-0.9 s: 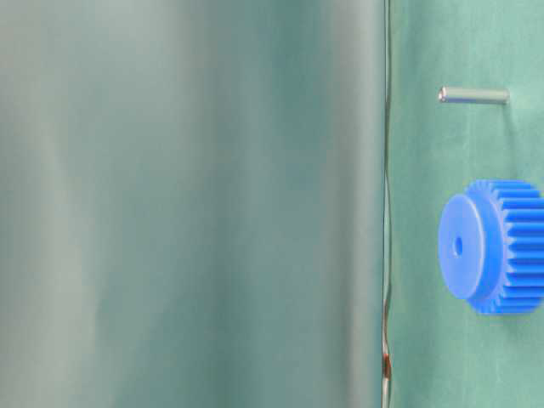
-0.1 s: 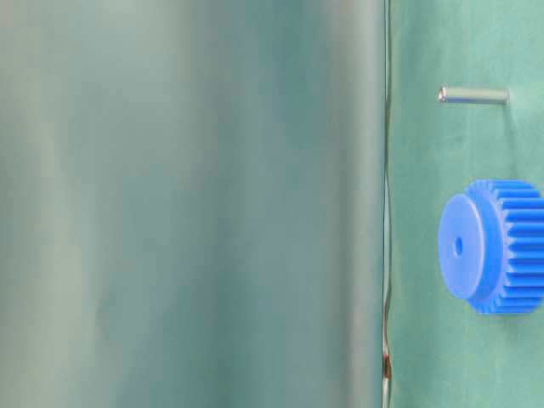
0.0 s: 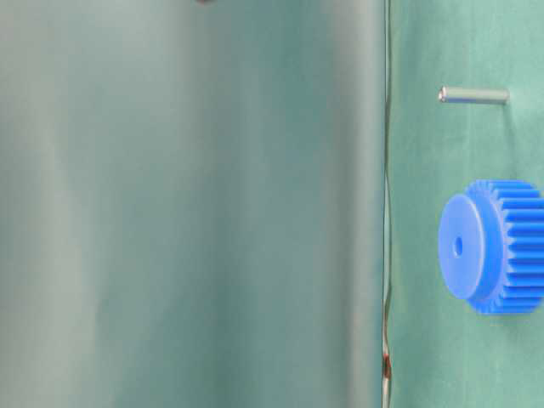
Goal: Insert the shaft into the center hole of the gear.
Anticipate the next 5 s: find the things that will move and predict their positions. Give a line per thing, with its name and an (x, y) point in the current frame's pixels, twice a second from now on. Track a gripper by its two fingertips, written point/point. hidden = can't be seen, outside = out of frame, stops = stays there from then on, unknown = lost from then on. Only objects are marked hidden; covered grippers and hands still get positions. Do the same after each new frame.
metal shaft: (473, 95) (473, 95) (473, 95) (473, 95) (452, 105) (418, 120) (394, 179) (391, 237) (422, 251) (422, 249) (421, 245)
black robot gripper: outside (434, 86)/(403, 86) (452, 92)/(421, 91) (458, 96)/(439, 95) (433, 105)/(422, 105) (397, 119)/(388, 119) (371, 178)/(363, 177) (368, 237)/(360, 235) (398, 254)/(391, 251) (399, 251)/(391, 250) (398, 248)/(390, 246)

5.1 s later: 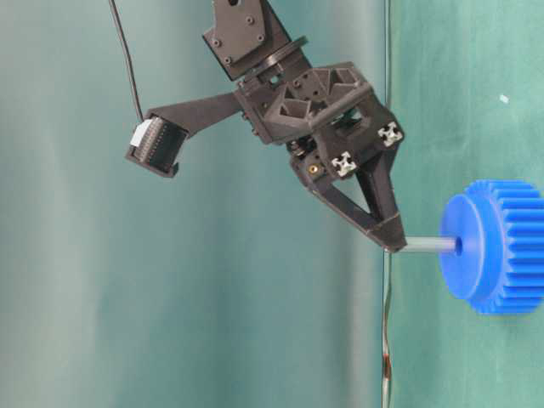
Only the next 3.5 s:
metal shaft: (421, 245) (439, 245) (469, 246) (475, 247) stops
black robot gripper: (398, 247)/(390, 246) (416, 247)/(409, 246) (448, 251)/(440, 248) (455, 252)/(446, 248) (464, 255)/(438, 246) (342, 247)/(325, 240) (229, 177)/(223, 174) (172, 80)/(172, 79)

